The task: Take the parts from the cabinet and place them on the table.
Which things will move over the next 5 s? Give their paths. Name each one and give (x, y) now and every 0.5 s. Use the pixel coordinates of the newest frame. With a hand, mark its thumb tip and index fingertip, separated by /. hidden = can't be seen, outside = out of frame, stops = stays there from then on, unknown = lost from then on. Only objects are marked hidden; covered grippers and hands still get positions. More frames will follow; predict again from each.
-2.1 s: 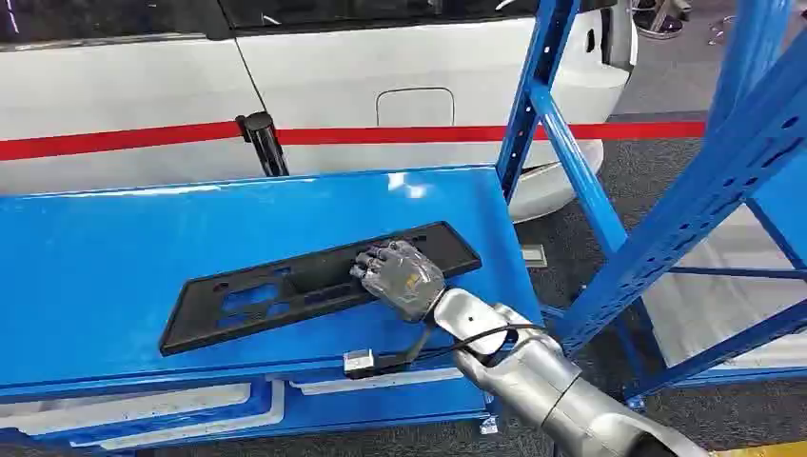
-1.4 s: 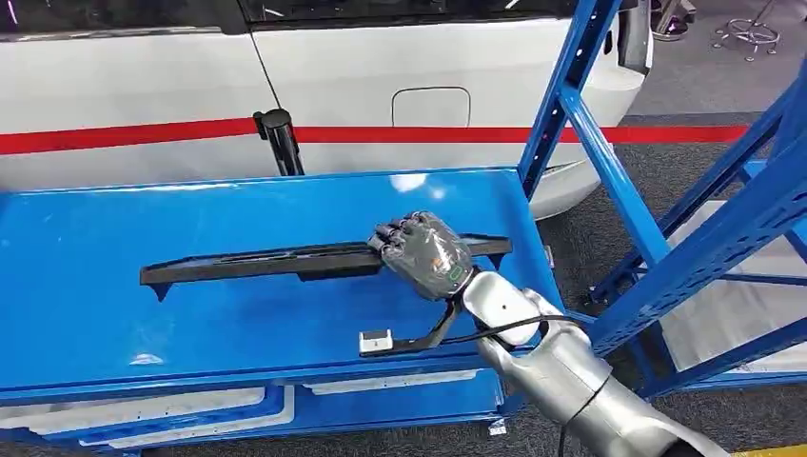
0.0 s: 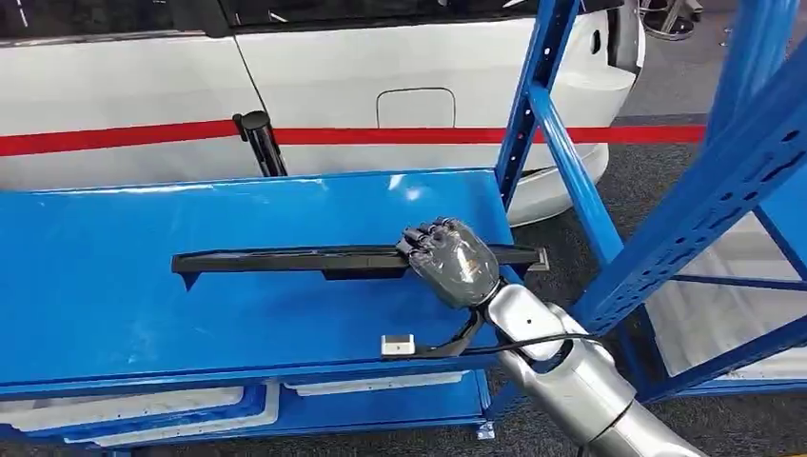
black plastic license plate holder: (357, 261) (356, 266) (354, 269) (352, 269) (344, 269) (343, 263) (342, 259) (342, 256) (339, 258) (337, 257) (331, 251)
right robot hand: (411, 268)/(397, 247) (410, 271)/(396, 250) (408, 273)/(394, 252) (407, 272)/(393, 252) (400, 270)/(385, 250) (400, 266)/(385, 245) (397, 260)/(382, 240) (396, 257)/(381, 235) stops

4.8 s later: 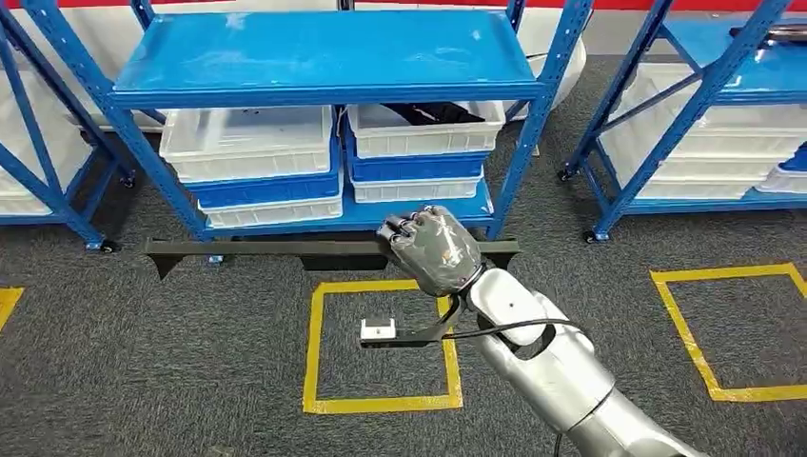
robot's right hand: (437, 232) (437, 233) (441, 231) (443, 230) (441, 230) (441, 232) (436, 234) (434, 234) (423, 233) (430, 246) (430, 249)

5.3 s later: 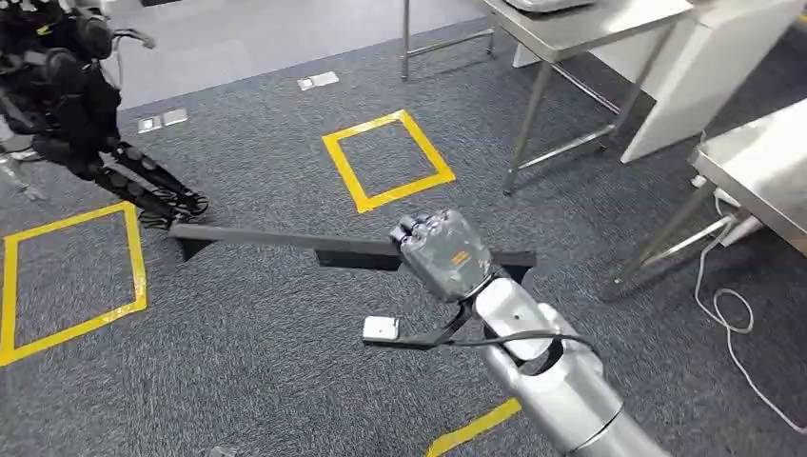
black plastic license plate holder: (354, 249) (410, 215) (436, 202) (451, 187) (454, 192) (470, 193) (473, 196) (479, 199) (481, 204) (484, 207) (490, 209)
right robot hand: (406, 256)/(391, 235) (453, 223)/(439, 201) (477, 210)/(462, 187) (489, 196)/(474, 172) (490, 201)/(477, 177) (505, 201)/(490, 177) (506, 205)/(491, 181) (511, 208)/(496, 184) (513, 213)/(499, 189) (515, 214)/(501, 192) (520, 216)/(505, 194)

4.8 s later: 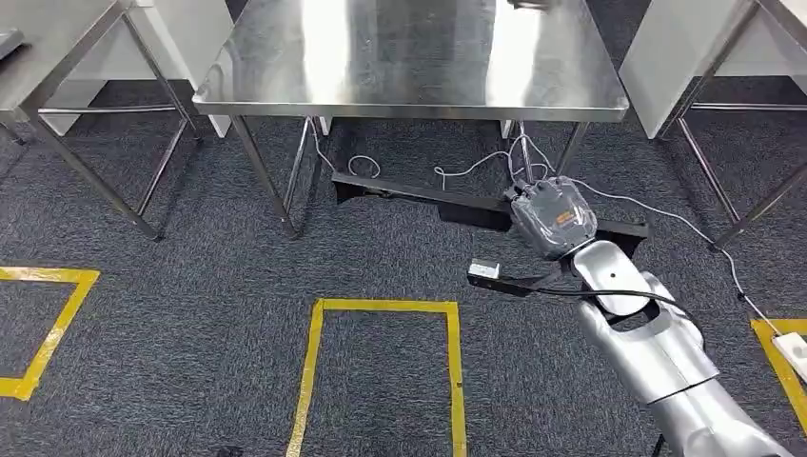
black plastic license plate holder: (489, 208) (491, 209) (491, 209) (488, 206) (486, 201) (482, 190) (498, 185) (506, 187) (510, 189) (527, 185) (583, 161)
right robot hand: (520, 216)/(504, 193) (520, 217)/(506, 195) (519, 218)/(506, 195) (514, 215)/(500, 191) (513, 209)/(499, 185) (511, 198)/(497, 175) (526, 194)/(513, 170) (532, 195)/(520, 171) (535, 197)/(523, 173) (551, 192)/(539, 168) (602, 168)/(593, 142)

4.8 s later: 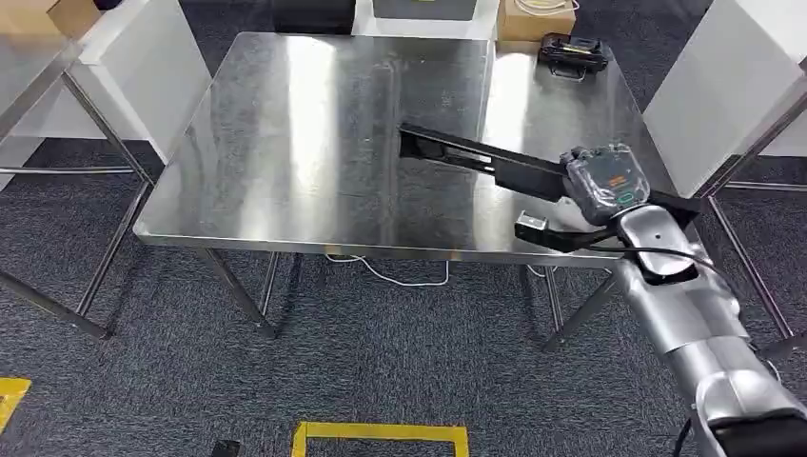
black plastic license plate holder: (550, 175) (633, 139) (627, 150) (621, 162) (615, 173) (610, 181) (606, 189) (596, 192) (564, 193) (503, 196) (467, 201)
right robot hand: (572, 182)/(561, 158) (647, 148)/(641, 119) (641, 158)/(634, 130) (635, 168)/(627, 141) (629, 178)/(620, 151) (629, 186)/(621, 160) (628, 195)/(621, 169) (622, 199)/(615, 174) (589, 199)/(579, 173) (530, 197)/(517, 173) (497, 198)/(484, 176)

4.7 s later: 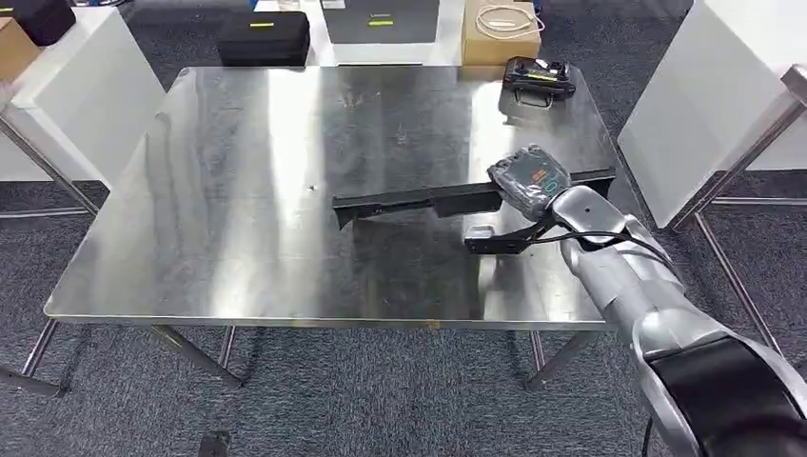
black plastic license plate holder: (474, 197) (463, 203) (451, 210) (449, 216) (454, 223) (458, 230) (456, 232) (443, 219) (459, 201) (450, 174) (465, 154)
right robot hand: (503, 196)/(489, 173) (494, 200)/(480, 178) (484, 204)/(470, 182) (488, 207)/(473, 182) (501, 208)/(483, 178) (516, 209)/(497, 175) (537, 207)/(526, 174) (545, 208)/(533, 175) (554, 207)/(543, 173) (560, 206)/(547, 173) (573, 204)/(562, 171)

